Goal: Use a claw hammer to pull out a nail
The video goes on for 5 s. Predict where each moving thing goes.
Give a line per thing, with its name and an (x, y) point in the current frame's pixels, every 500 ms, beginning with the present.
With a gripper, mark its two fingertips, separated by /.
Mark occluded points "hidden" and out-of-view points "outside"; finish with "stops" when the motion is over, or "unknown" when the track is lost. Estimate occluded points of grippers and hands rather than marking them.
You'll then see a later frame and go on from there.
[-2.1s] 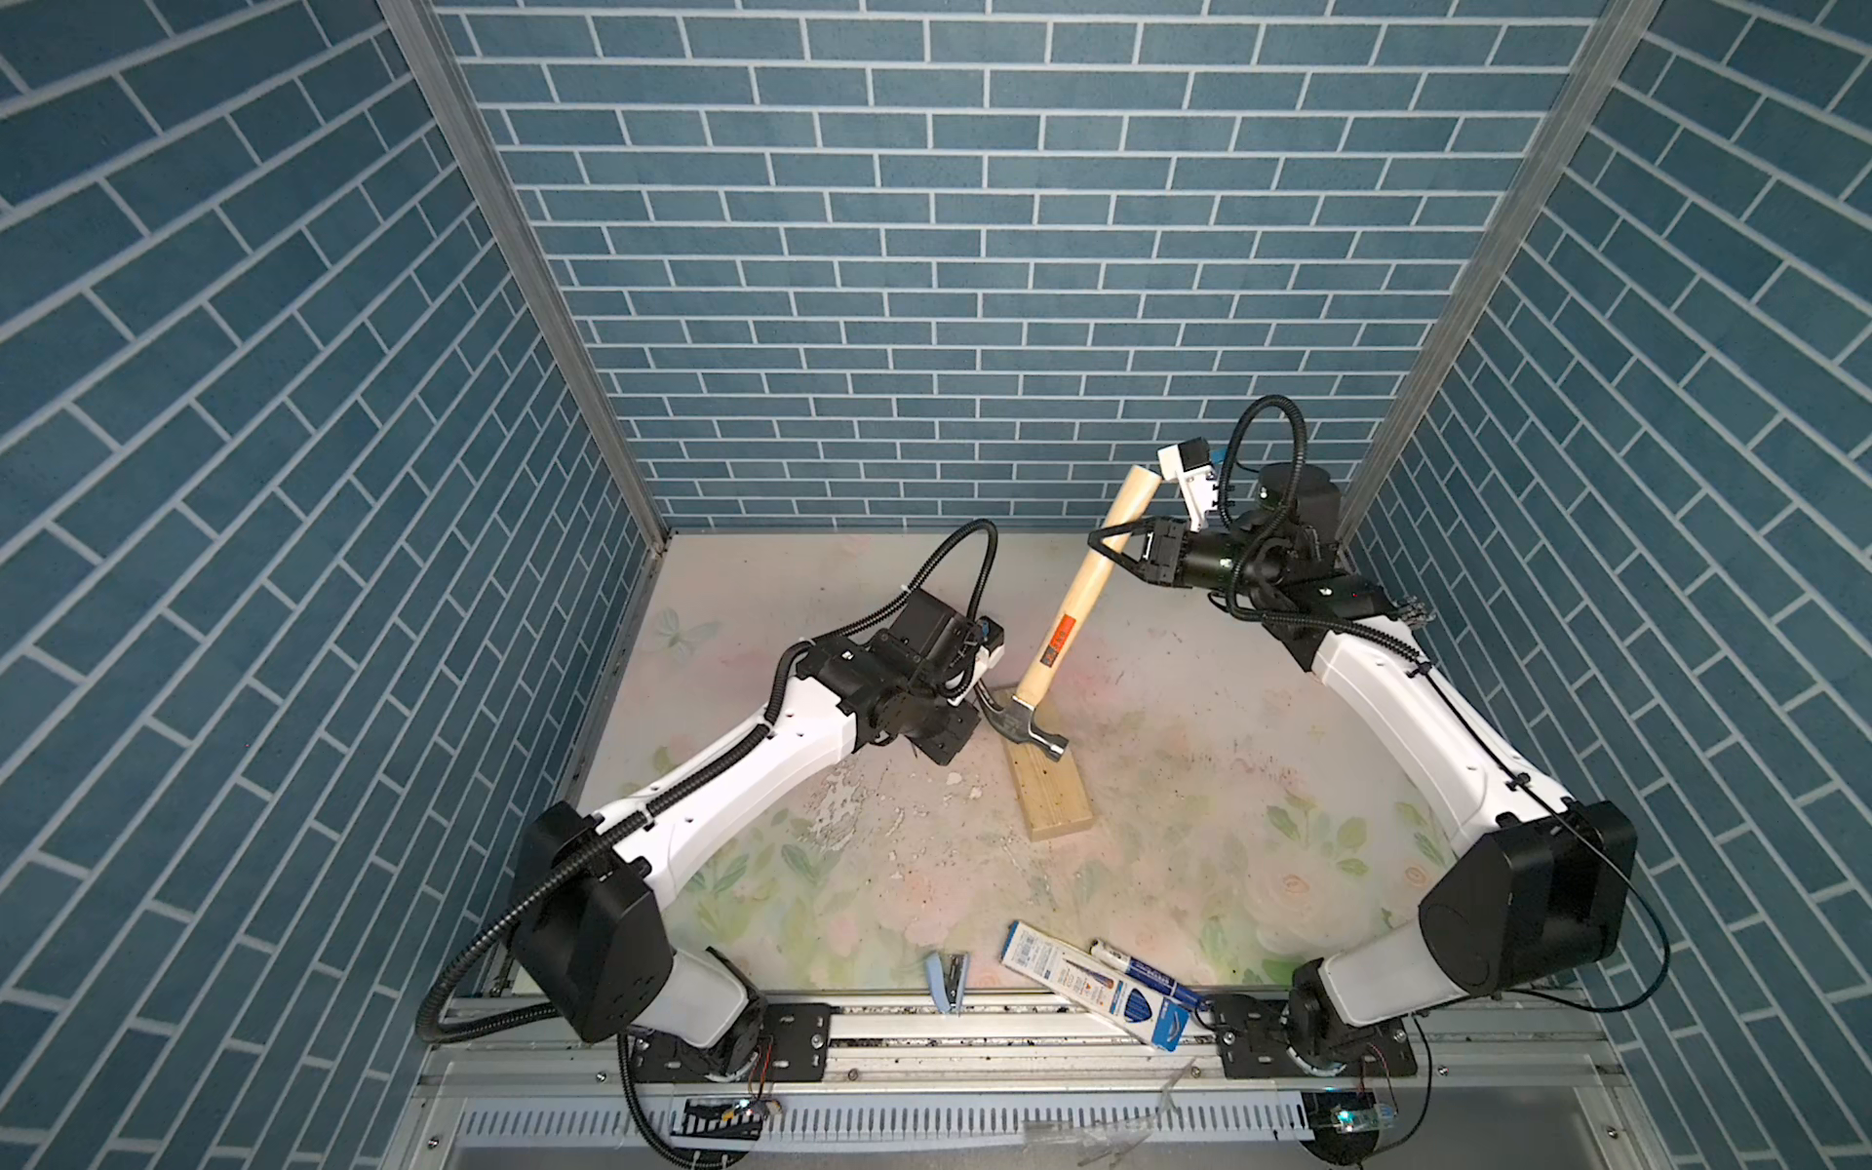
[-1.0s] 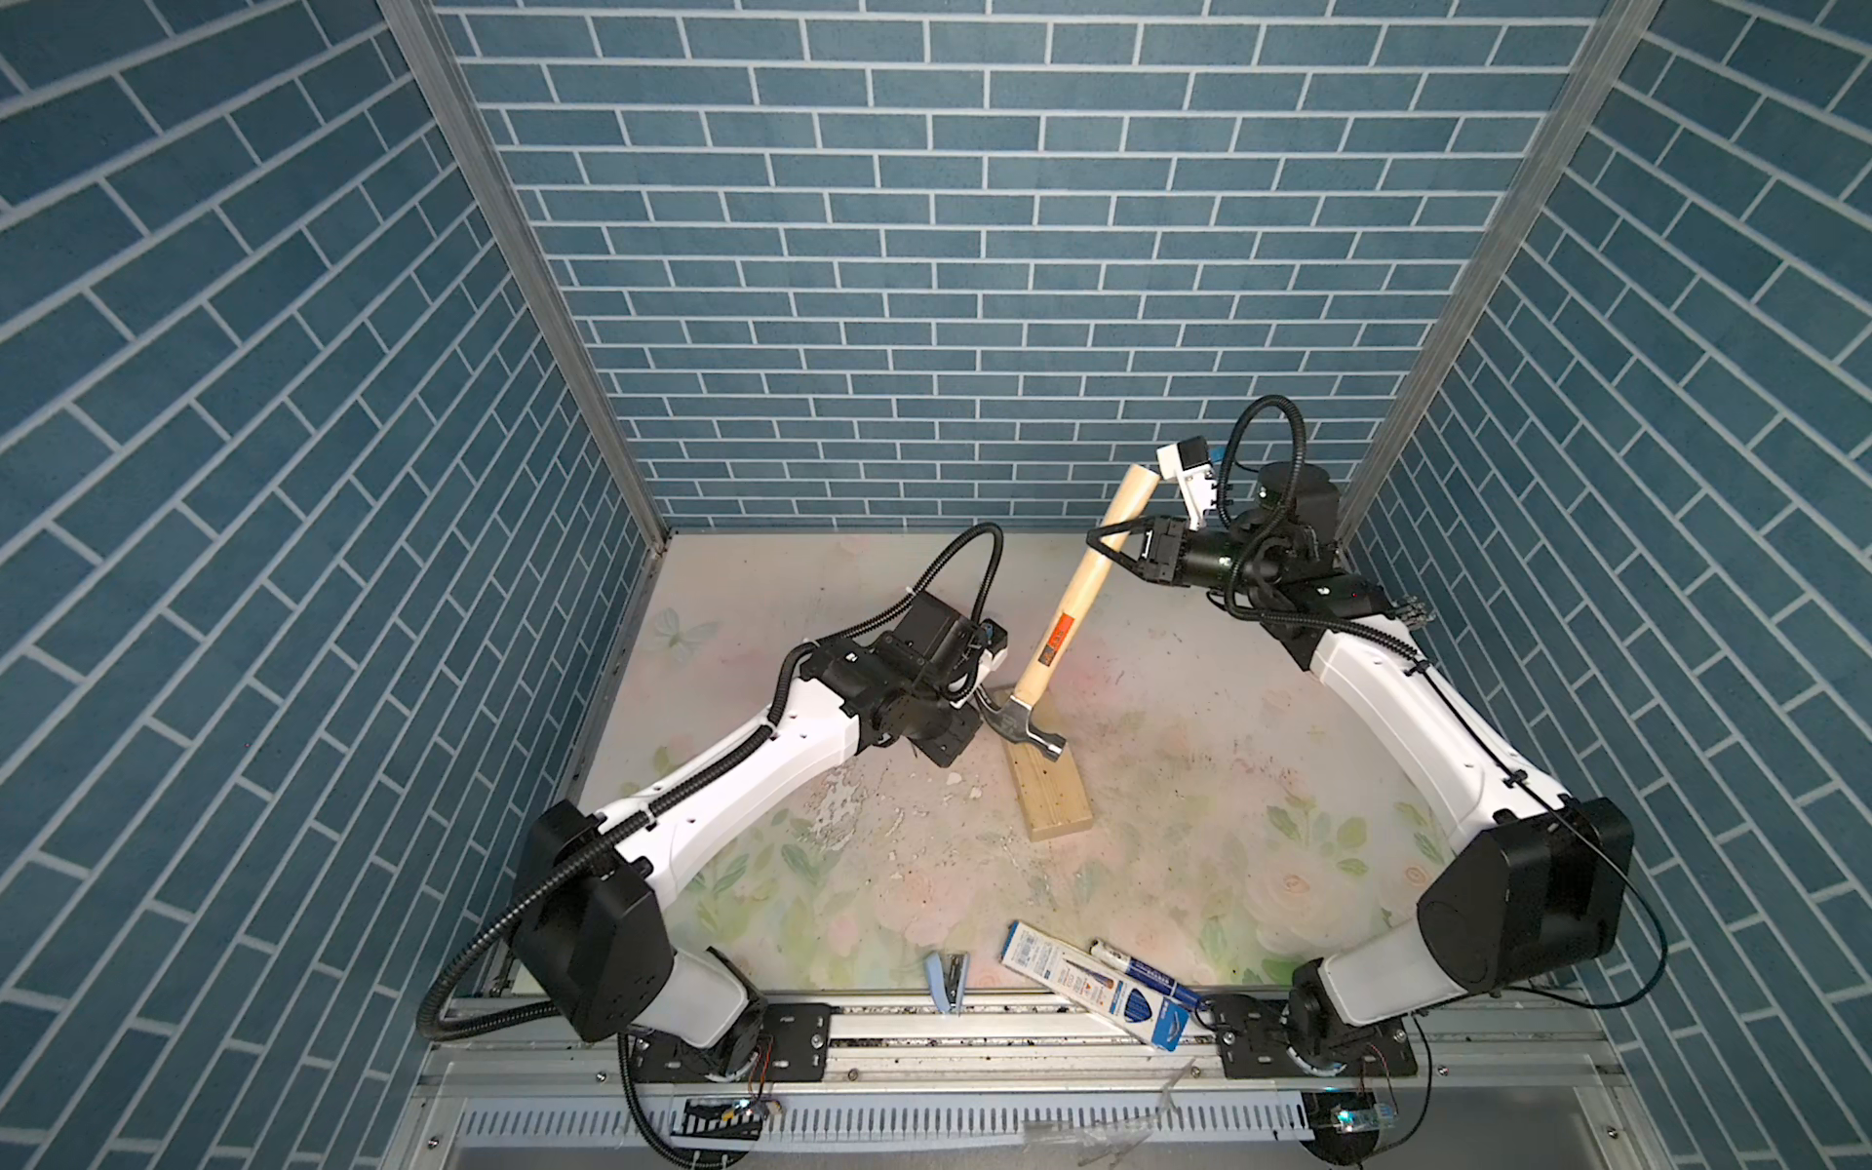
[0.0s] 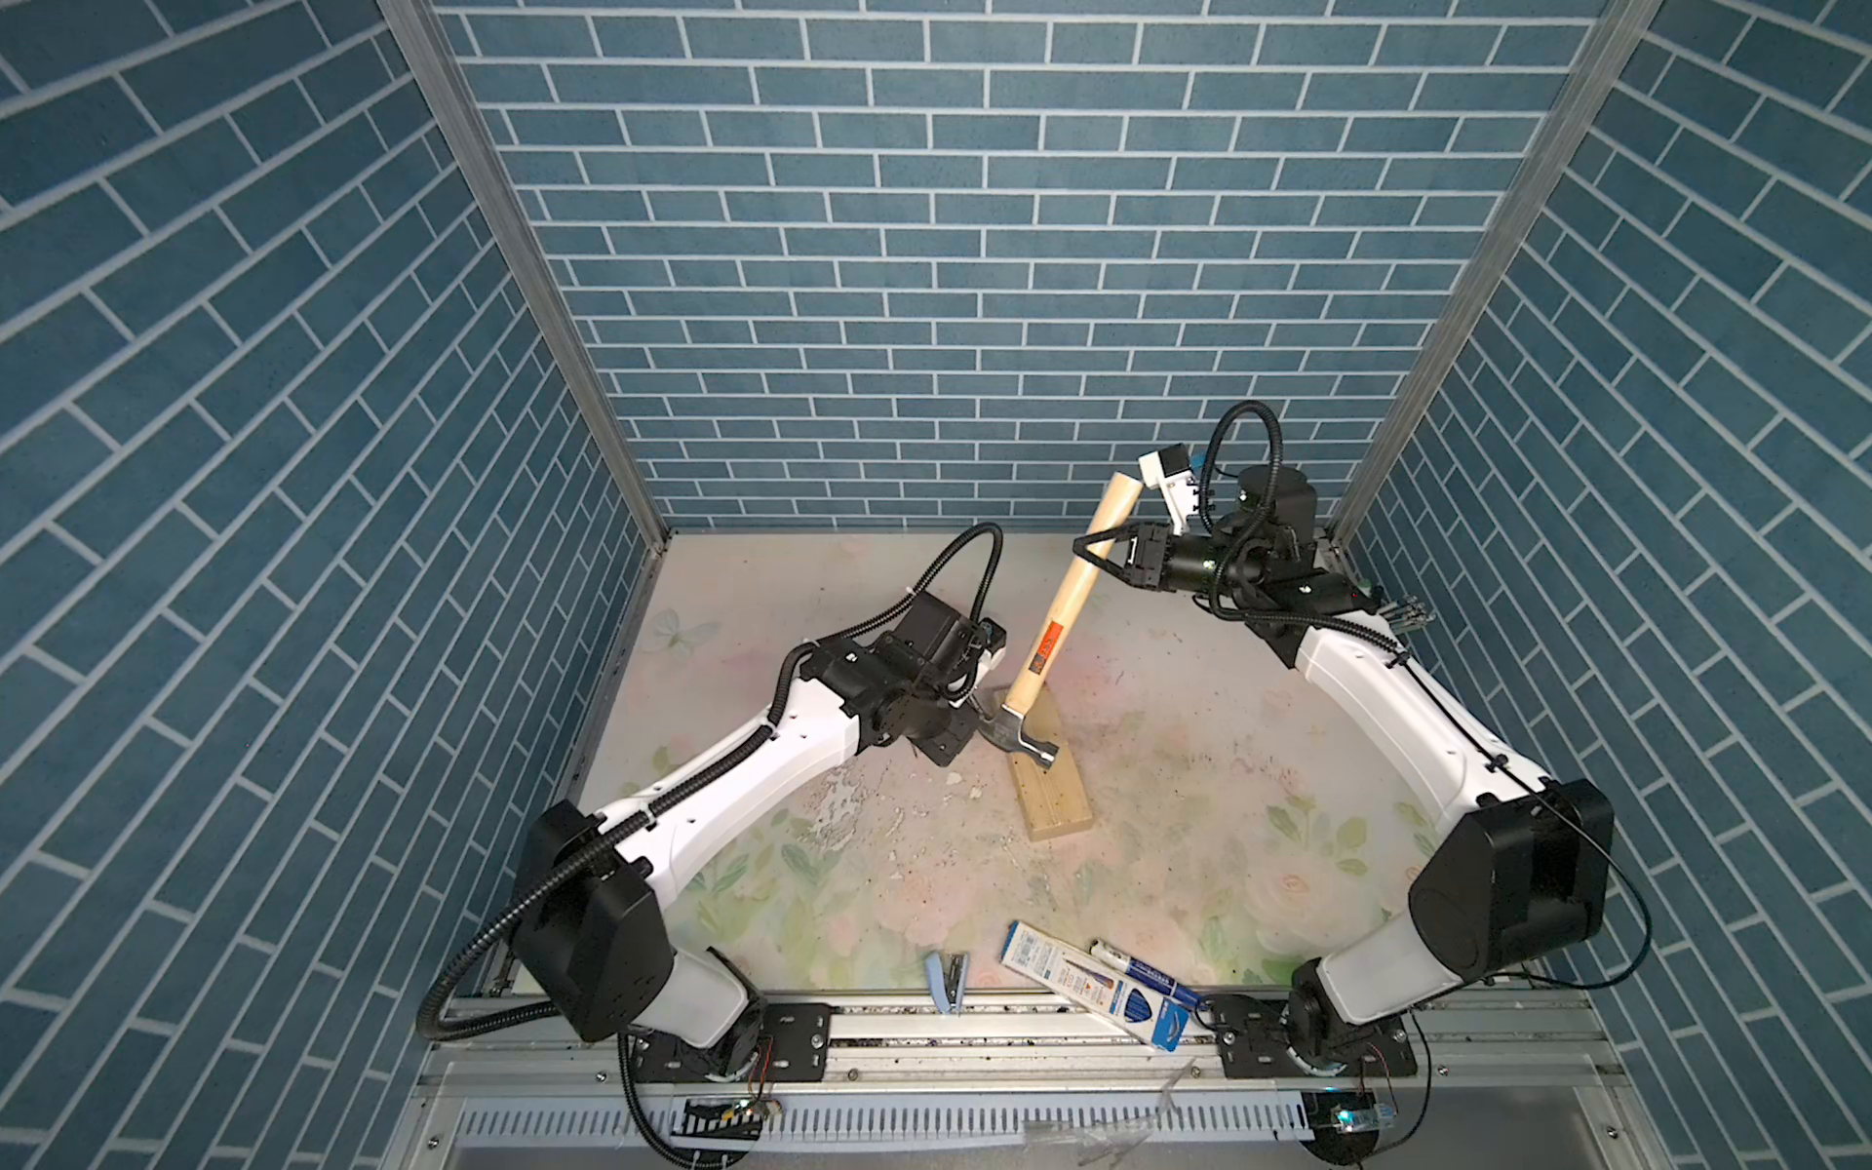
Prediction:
claw hammer with wooden handle: (1053, 635) (1053, 643) (1071, 655) (1080, 667) (1082, 676) stops
thin steel nail: (971, 699) hidden hidden hidden hidden hidden hidden hidden hidden hidden (910, 743)
left gripper: (971, 705)/(974, 696) (952, 702)/(955, 694) (929, 710)/(930, 701) (916, 722)/(914, 714) (913, 735)/(907, 730) (913, 742)/(907, 740) (913, 743)/(907, 743) (915, 743)/(905, 743) (917, 743)/(902, 743) (922, 738)/(905, 736) (937, 723)/(924, 712)
right gripper: (1073, 544)/(1085, 535) (1073, 552)/(1085, 543) (1089, 566)/(1101, 556) (1095, 583)/(1107, 572) (1091, 601)/(1106, 589) stops

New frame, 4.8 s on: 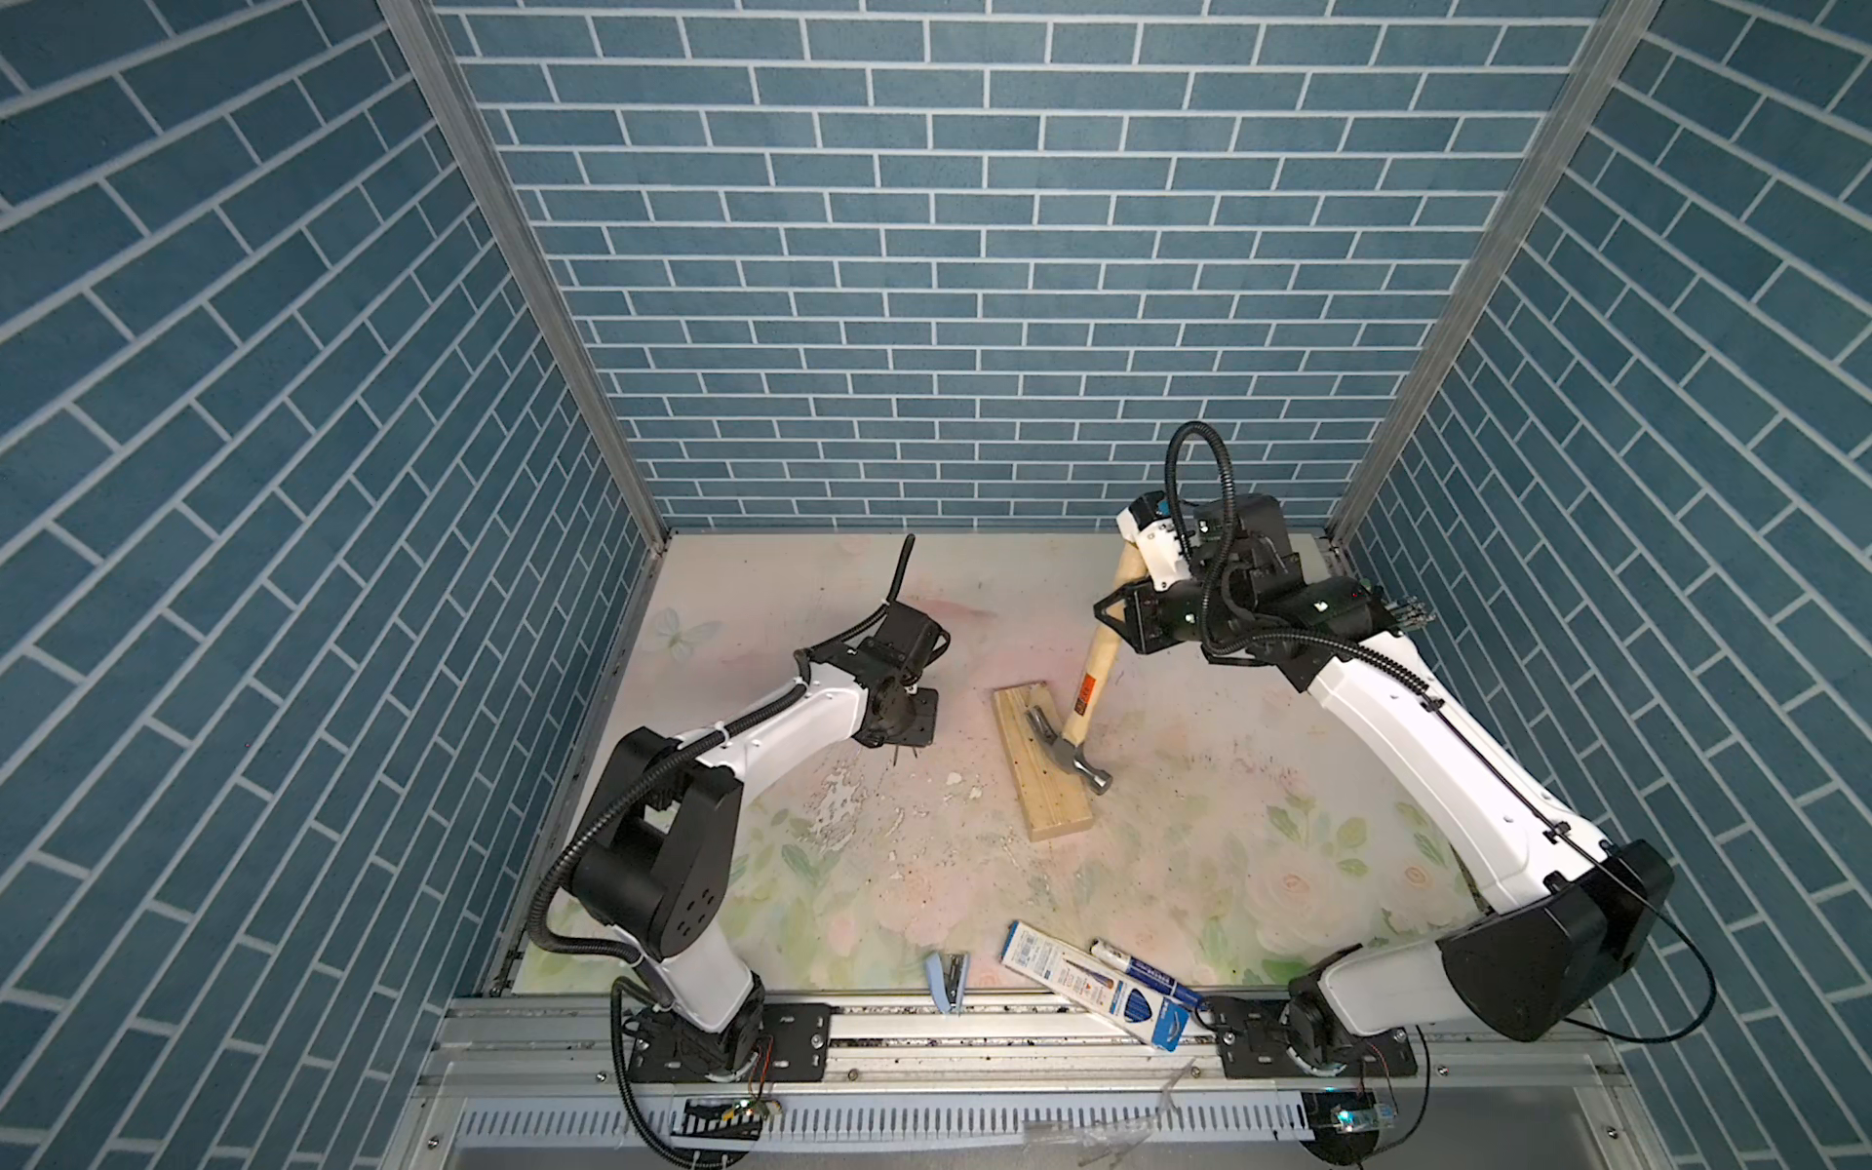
claw hammer with wooden handle: (1091, 682) (1094, 670) (1082, 669) (1079, 667) (1075, 665) (1069, 660) (1060, 653) (1052, 646) (1050, 644) (1053, 649) (1064, 662)
left gripper: (930, 728)/(913, 722) (951, 714)/(948, 690) (984, 709)/(978, 684) (1003, 699)/(997, 684) stops
right gripper: (1094, 611)/(1109, 600) (1088, 608)/(1112, 597) (1072, 611)/(1099, 599) (1068, 608)/(1094, 597) (1059, 606)/(1086, 595) (1048, 598)/(1074, 586) (1037, 590)/(1063, 578) (1029, 584)/(1055, 573) (1027, 583)/(1053, 571) (1032, 590)/(1058, 579) (1052, 607)/(1079, 597)

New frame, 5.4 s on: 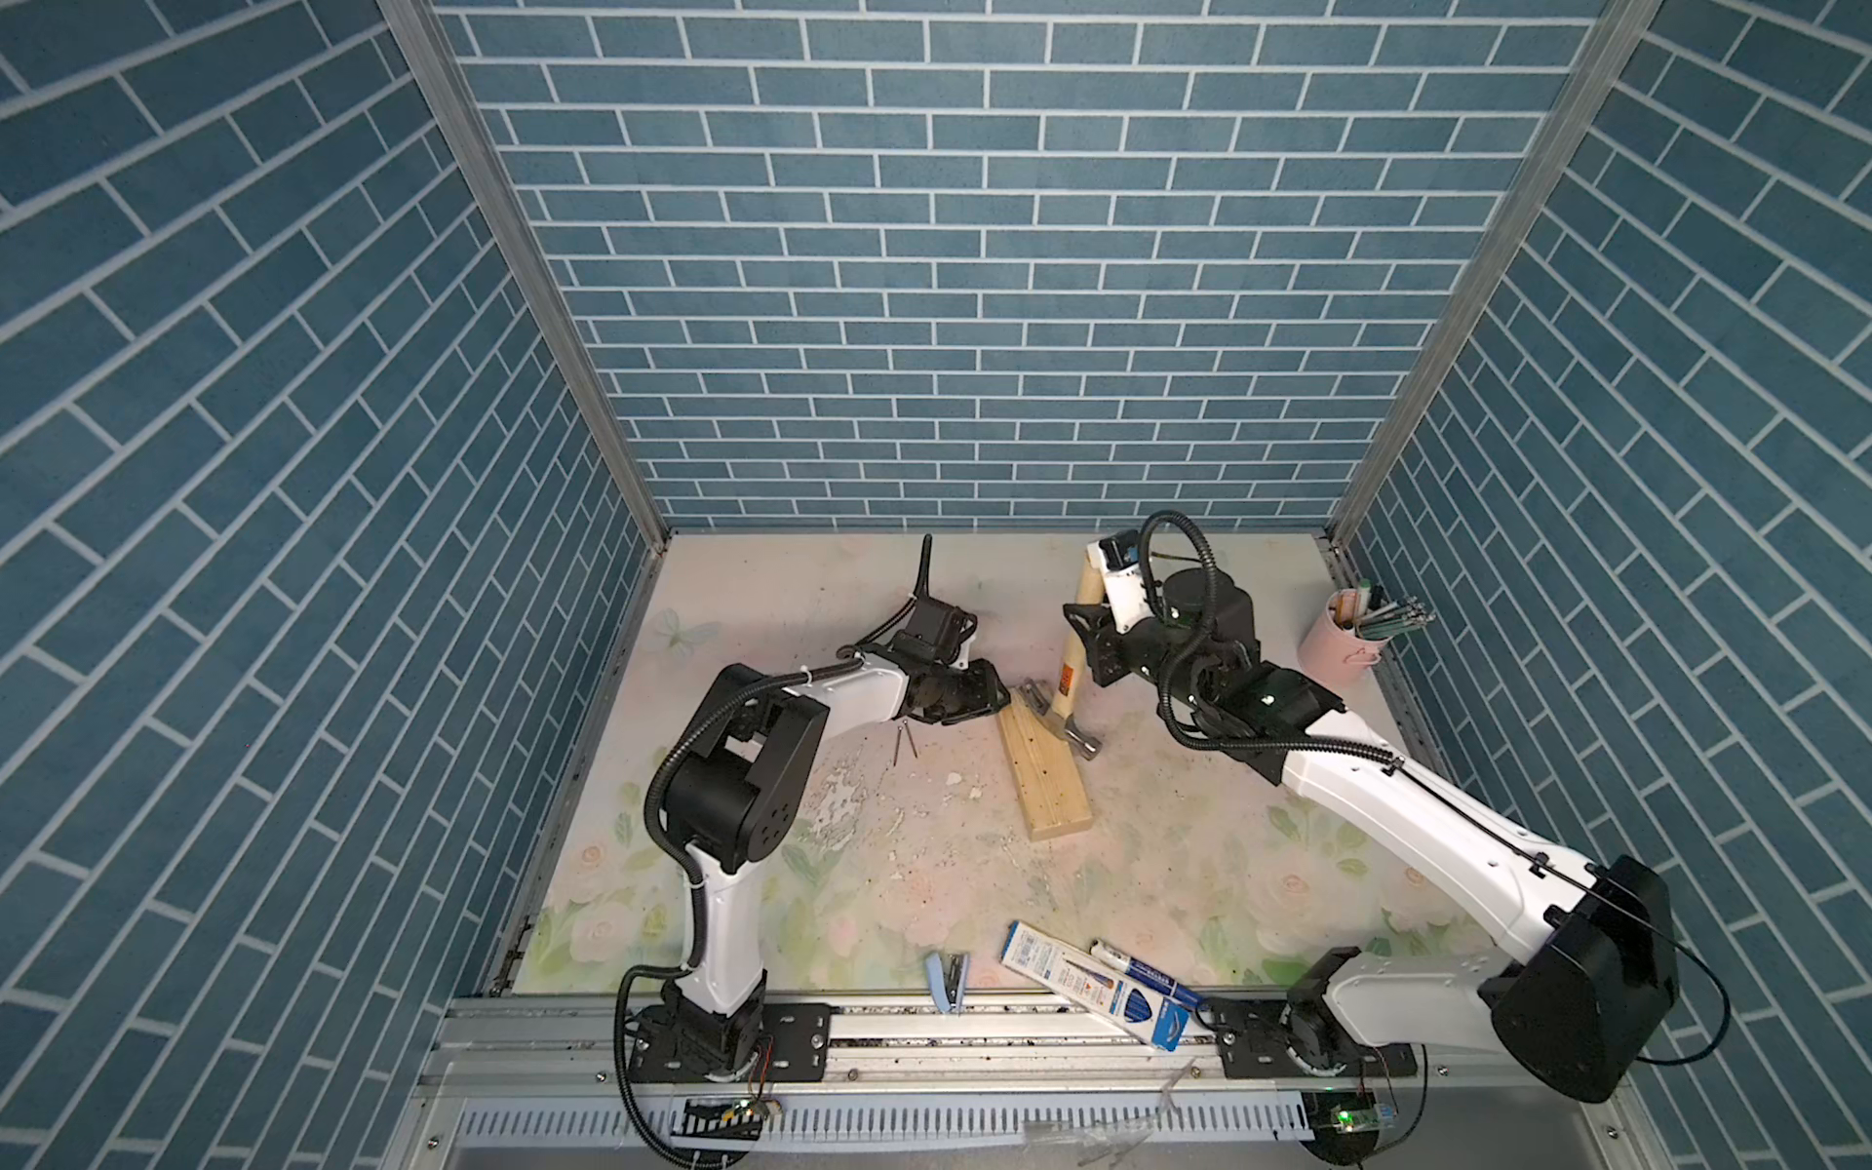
right gripper: (1065, 614)/(1091, 605) (1076, 625)/(1102, 616) (1085, 634)/(1111, 628) (1089, 639)/(1116, 635) (1096, 648)/(1123, 645) (1103, 656)/(1128, 655) (1109, 660)/(1132, 660) (1105, 654)/(1128, 653) (1102, 649)/(1126, 645) (1096, 645)/(1123, 639) (1094, 636)/(1119, 629)

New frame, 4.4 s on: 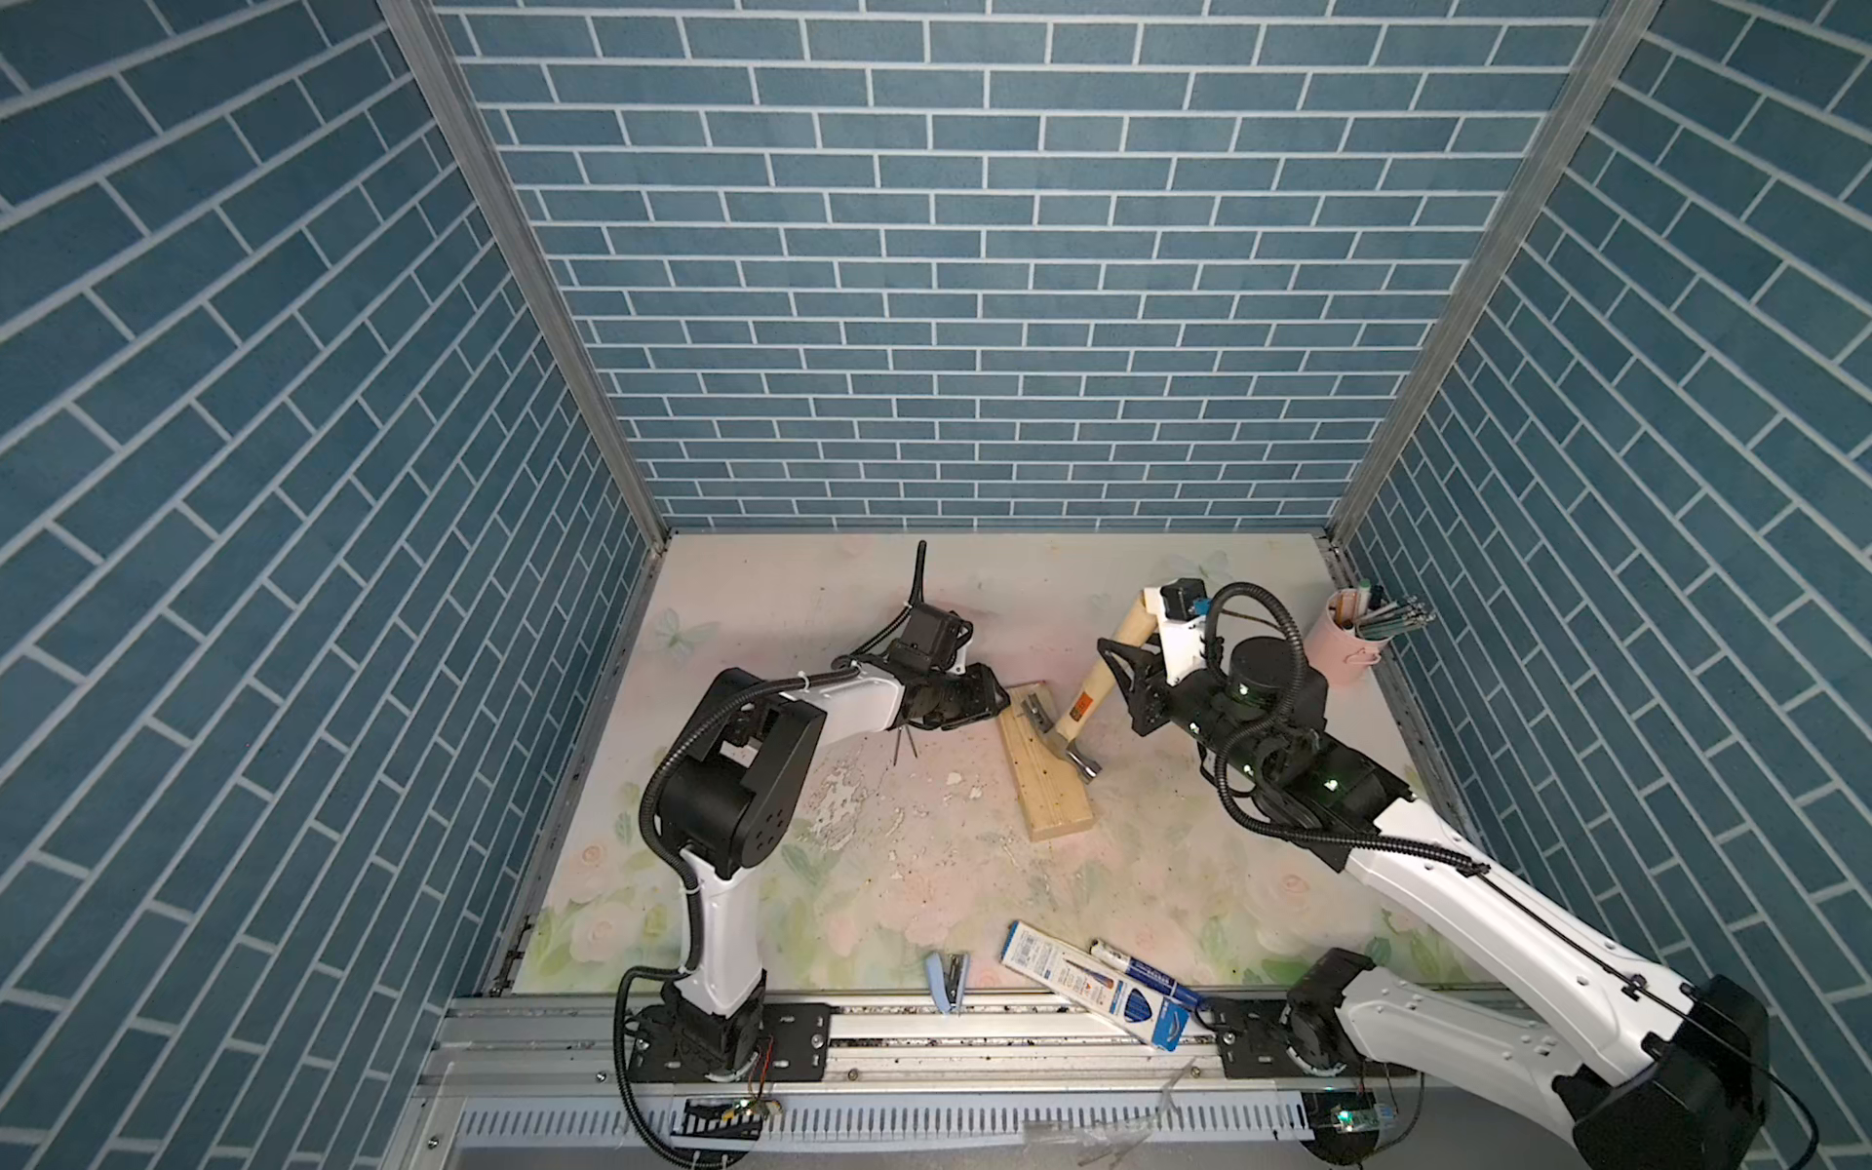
claw hammer with wooden handle: (1091, 696) (1088, 692) (1085, 688) (1082, 683) (1068, 670) (1058, 660) stops
thin steel nail: (1035, 708) (1032, 711) (1029, 714) (1024, 717) (1002, 714) (983, 711) (971, 711) stops
left gripper: (1009, 702)/(1003, 690) (986, 702)/(981, 687) (963, 702)/(959, 684) (943, 702)/(940, 682) (944, 709)/(944, 691) (952, 718)/(952, 698) stops
right gripper: (1097, 646)/(1123, 641) (1095, 638)/(1120, 631) (1093, 630)/(1117, 622) (1091, 620)/(1113, 611) (1089, 594)/(1105, 585) (1083, 579)/(1098, 570) (1079, 570)/(1094, 562) stops

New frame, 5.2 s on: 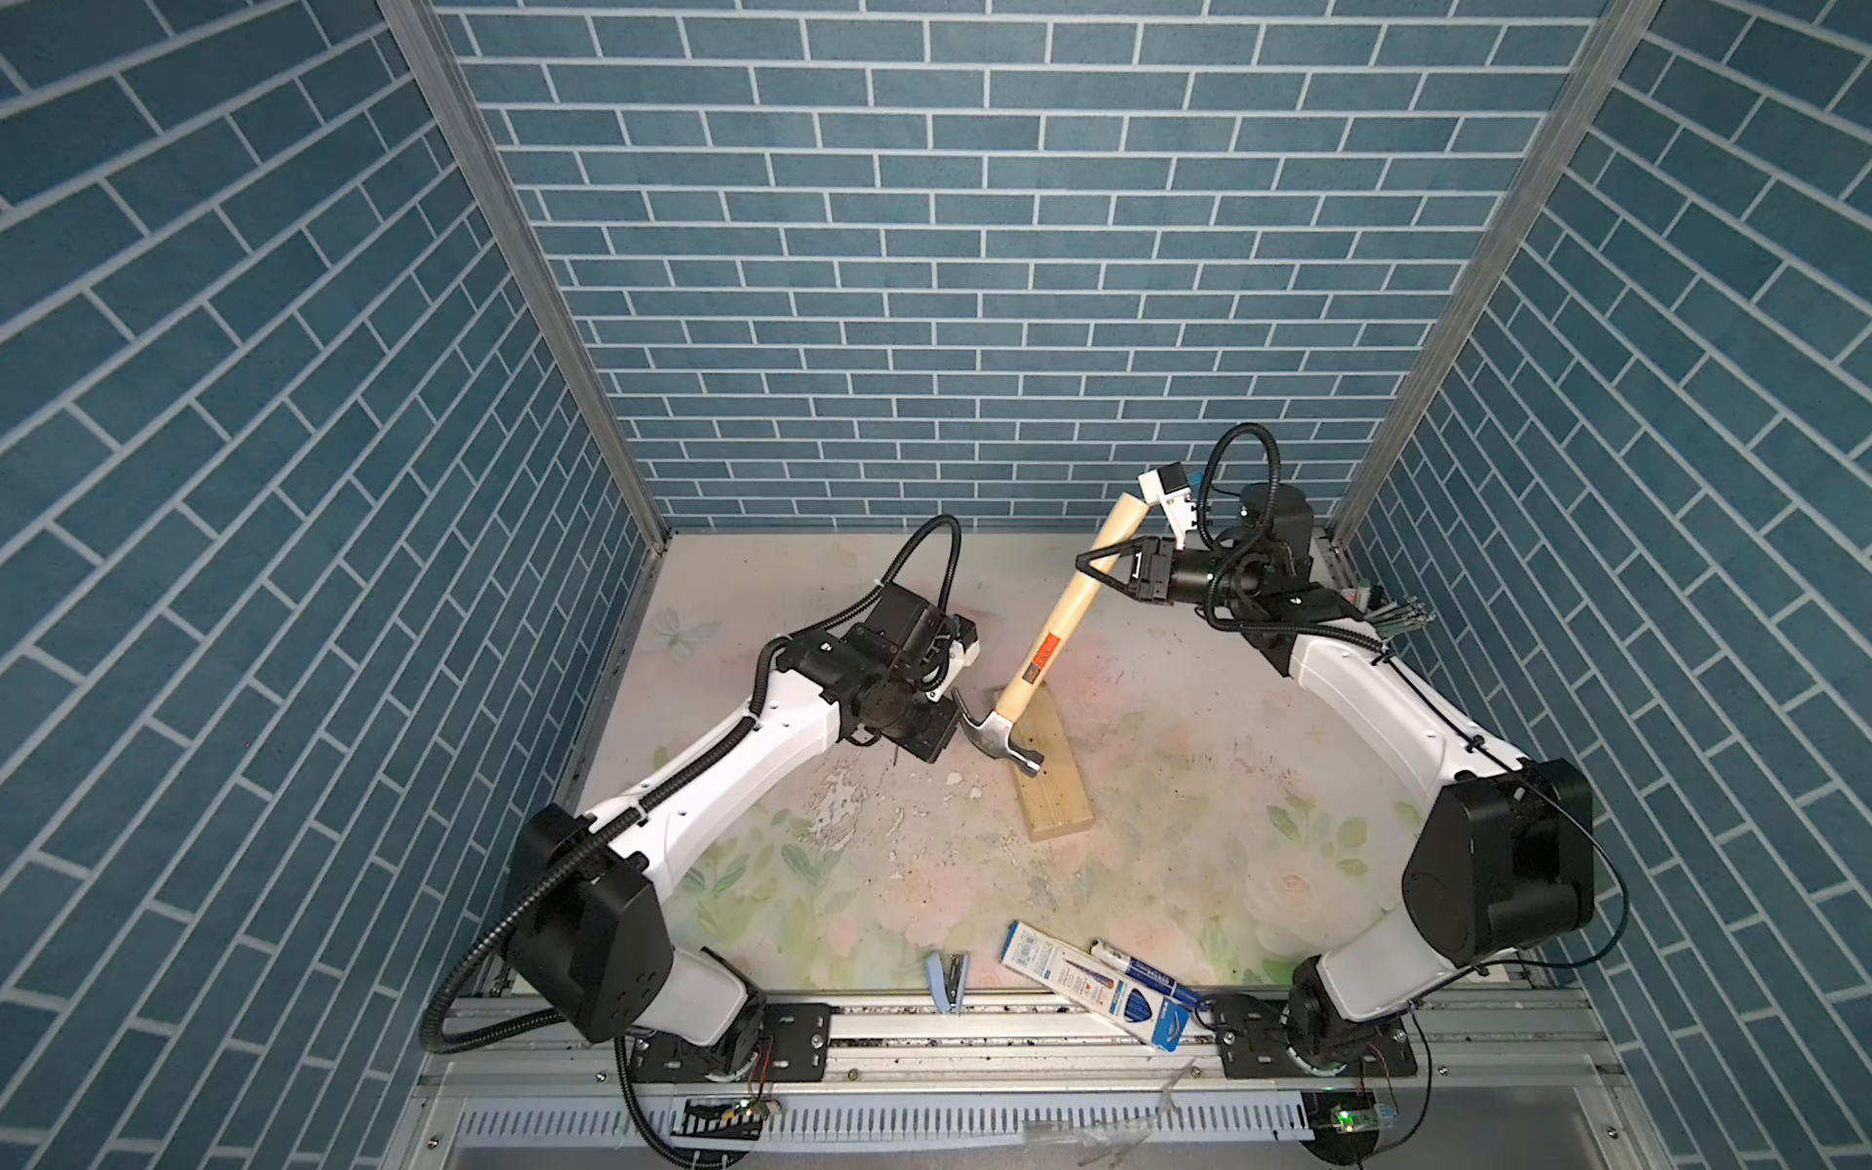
claw hammer with wooden handle: (1047, 649) (1038, 655) (1044, 673) (1071, 667) stops
thin steel nail: (959, 705) (956, 705) hidden hidden hidden hidden hidden hidden hidden hidden (883, 749)
left gripper: (956, 711)/(959, 702) (954, 711)/(956, 702) (927, 690)/(927, 682) (910, 711)/(910, 702) (904, 723)/(898, 717) (892, 737)/(886, 734) (889, 743)/(883, 741) (886, 749)/(880, 749) (889, 749)/(877, 749) (894, 745)/(876, 744) (910, 720)/(893, 715)
right gripper: (1076, 562)/(1088, 553) (1065, 567)/(1079, 559) (1068, 588)/(1082, 579) (1094, 588)/(1106, 576) stops

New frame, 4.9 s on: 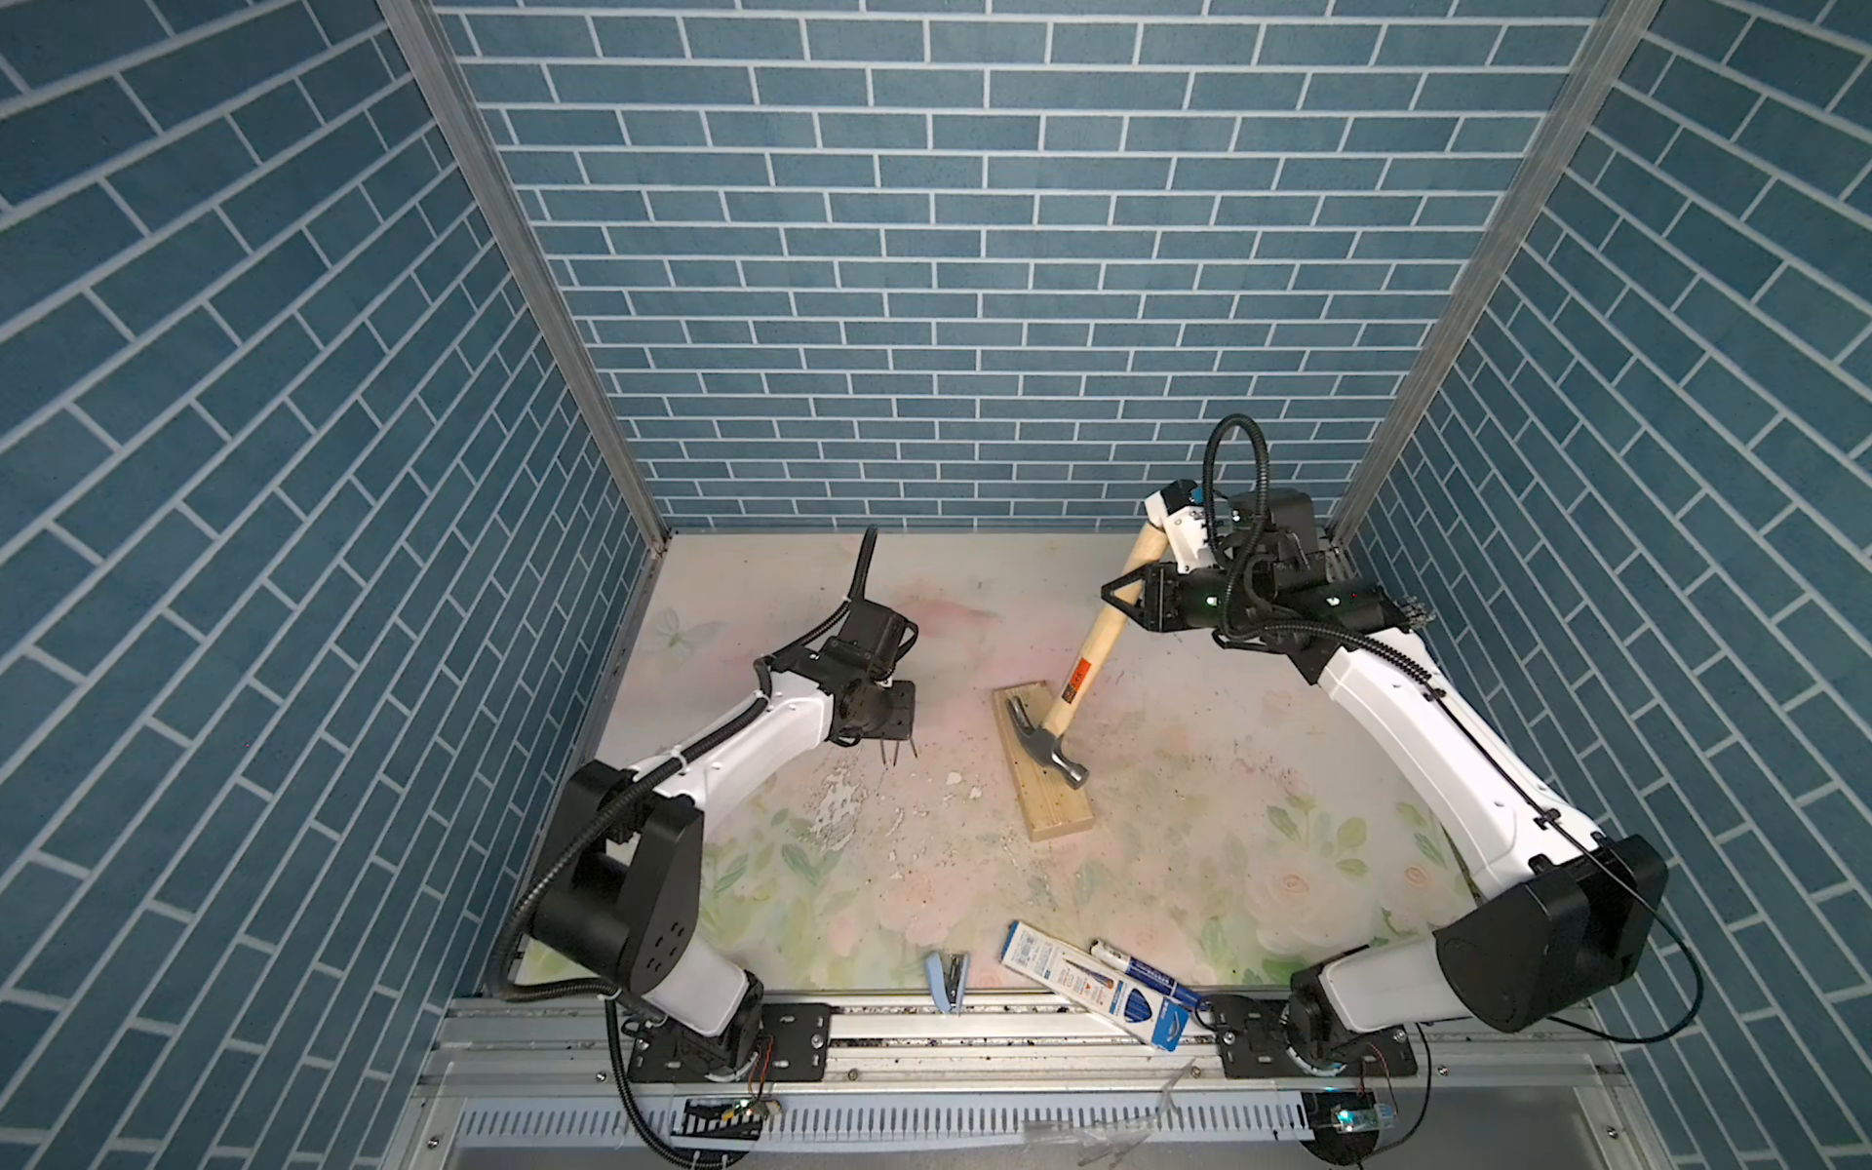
claw hammer with wooden handle: (1082, 670) (1065, 667) (1047, 664) (1030, 661) (1023, 661) (1021, 661) (1019, 661) (1018, 661) (1018, 661) (1021, 670) (977, 675)
left gripper: (904, 720)/(886, 717) (935, 722)/(920, 709) (966, 723)/(954, 701) (997, 725)/(989, 693) (1016, 719)/(990, 696) (1018, 711)/(986, 696) (1011, 709)/(986, 698) (1006, 708)/(986, 699) (1006, 708)/(986, 699) (1009, 714)/(989, 705) (970, 721)/(950, 712)
right gripper: (1103, 591)/(1117, 579) (1087, 586)/(1102, 575) (1072, 581)/(1086, 571) (1056, 576)/(1071, 567) (1048, 574)/(1063, 565) (1044, 576)/(1059, 567) (1043, 576)/(1057, 567) (1041, 576)/(1056, 567) (1041, 576)/(1056, 567) (1038, 585)/(1044, 567) (1060, 568)/(1066, 555)

